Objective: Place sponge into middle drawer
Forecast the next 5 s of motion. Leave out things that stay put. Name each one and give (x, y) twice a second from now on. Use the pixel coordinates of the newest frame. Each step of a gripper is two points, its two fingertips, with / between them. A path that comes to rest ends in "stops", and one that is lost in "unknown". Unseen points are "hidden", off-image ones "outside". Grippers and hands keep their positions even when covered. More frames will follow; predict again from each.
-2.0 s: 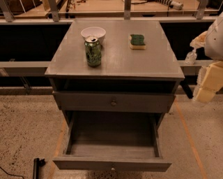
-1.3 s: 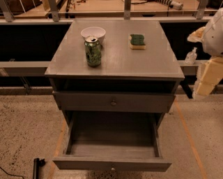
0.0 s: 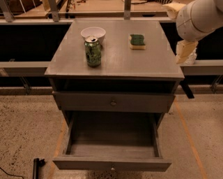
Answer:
robot gripper: (163, 6)/(178, 63) (162, 9)/(180, 61) (160, 12)/(183, 60) (157, 17)/(185, 58) (153, 25)/(186, 56) (149, 24)/(183, 54) (144, 27)/(179, 50) (137, 29)/(174, 45) (130, 29)/(166, 39) (125, 32)/(161, 40) (126, 36)/(156, 41)

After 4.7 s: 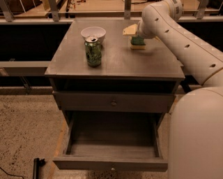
green and yellow sponge: (138, 42) (139, 42) (140, 42) (142, 44) (143, 46) (145, 47) (147, 46) (144, 47) (142, 49) (138, 55) (129, 72)
robot gripper: (123, 33)/(160, 40) (128, 38)/(154, 42) (132, 43)/(149, 44) (133, 44)/(150, 46) (135, 45)/(152, 48) (136, 45)/(154, 49) (138, 44)/(155, 49) (134, 43)/(153, 51) (131, 44)/(151, 54) (127, 49)/(147, 61) (119, 62)/(138, 79)

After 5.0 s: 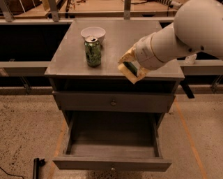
green and yellow sponge: (129, 72) (126, 91) (123, 109) (121, 123) (121, 122) (124, 122) (126, 125) (126, 129) (125, 130) (125, 130) (129, 132)
robot gripper: (119, 62)/(138, 79) (118, 81)/(132, 99) (117, 99)/(126, 120) (116, 112)/(121, 134) (116, 112)/(120, 134) (122, 113)/(124, 133) (125, 117)/(127, 136) (126, 121)/(127, 140) (125, 123)/(126, 141) (126, 122)/(125, 141) (127, 120)/(125, 143)

